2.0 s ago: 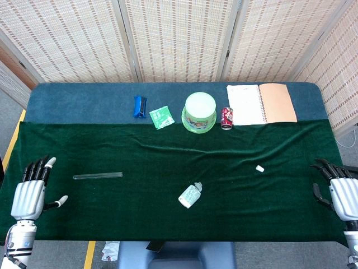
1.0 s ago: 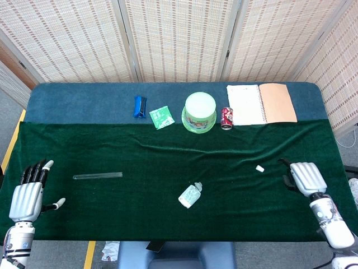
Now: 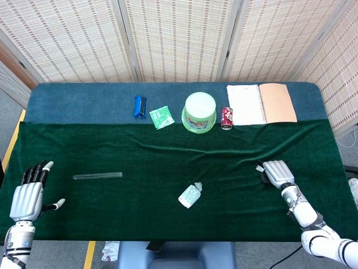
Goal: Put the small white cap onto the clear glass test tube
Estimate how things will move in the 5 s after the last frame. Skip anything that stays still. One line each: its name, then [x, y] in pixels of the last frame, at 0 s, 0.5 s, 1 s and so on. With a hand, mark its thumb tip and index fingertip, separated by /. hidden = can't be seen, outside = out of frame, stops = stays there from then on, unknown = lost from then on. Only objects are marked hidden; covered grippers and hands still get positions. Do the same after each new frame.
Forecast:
small white cap: [260, 169] [266, 171] [266, 171] [266, 171] [266, 171] [266, 171] [266, 171] [266, 171] [263, 167] [263, 161] [268, 164]
left hand: [64, 200]/[53, 162] [65, 201]/[54, 164] [65, 202]/[55, 165] [65, 202]/[55, 165] [64, 203]/[53, 166] [64, 204]/[55, 167] [65, 205]/[55, 169] [65, 206]/[55, 169] [67, 201]/[59, 165] [83, 188]/[82, 158] [101, 182]/[104, 160]
right hand: [262, 173]/[257, 164] [272, 177]/[267, 169] [277, 180]/[272, 168] [281, 175]/[277, 161] [271, 178]/[267, 164] [268, 176]/[265, 166] [267, 175]/[264, 166] [267, 175]/[264, 167] [265, 171]/[262, 162] [265, 166]/[263, 157] [271, 168]/[268, 160]

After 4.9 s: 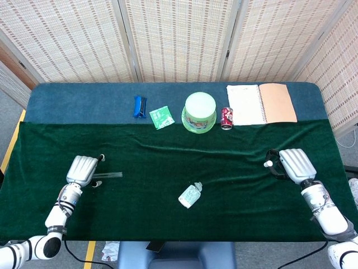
small white cap: [268, 164] [268, 165] [268, 167] [267, 166] [255, 164] [219, 162] [190, 166] [177, 169] [175, 171] stops
clear glass test tube: [98, 176] [98, 176] [98, 176] [98, 174] [107, 171] [131, 173] [150, 177] [158, 180] [159, 180] stops
left hand: [101, 183]/[103, 159] [103, 181]/[104, 166] [105, 179]/[105, 170] [105, 177]/[105, 169] [113, 174]/[113, 165] [136, 175]/[137, 166] [155, 179]/[156, 169] [163, 180]/[164, 171] [165, 181]/[166, 172] stops
right hand: [271, 168]/[268, 159] [271, 170]/[268, 161] [271, 171]/[268, 162] [270, 170]/[267, 162] [259, 168]/[256, 159] [223, 166]/[219, 157] [194, 169]/[187, 161] [182, 172]/[174, 163] [179, 175]/[171, 166] stops

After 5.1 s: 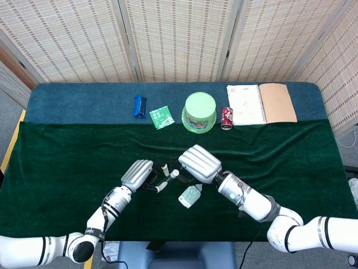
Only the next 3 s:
small white cap: [175, 174] [174, 175] [175, 174] [172, 174] [155, 166] [140, 166] [142, 172]
clear glass test tube: [161, 182] [161, 183] [160, 182] [159, 182] [140, 173] [120, 166] [120, 170]
left hand: [166, 183]/[167, 174] [167, 183]/[168, 175] [166, 183]/[167, 174] [166, 183]/[167, 175] [146, 174]/[147, 166] [125, 170]/[126, 161] [125, 174]/[128, 164]
right hand: [179, 177]/[171, 168] [178, 178]/[171, 169] [178, 178]/[171, 169] [178, 178]/[160, 156] [196, 166]/[180, 136] [230, 164]/[219, 131] [248, 166]/[241, 133]

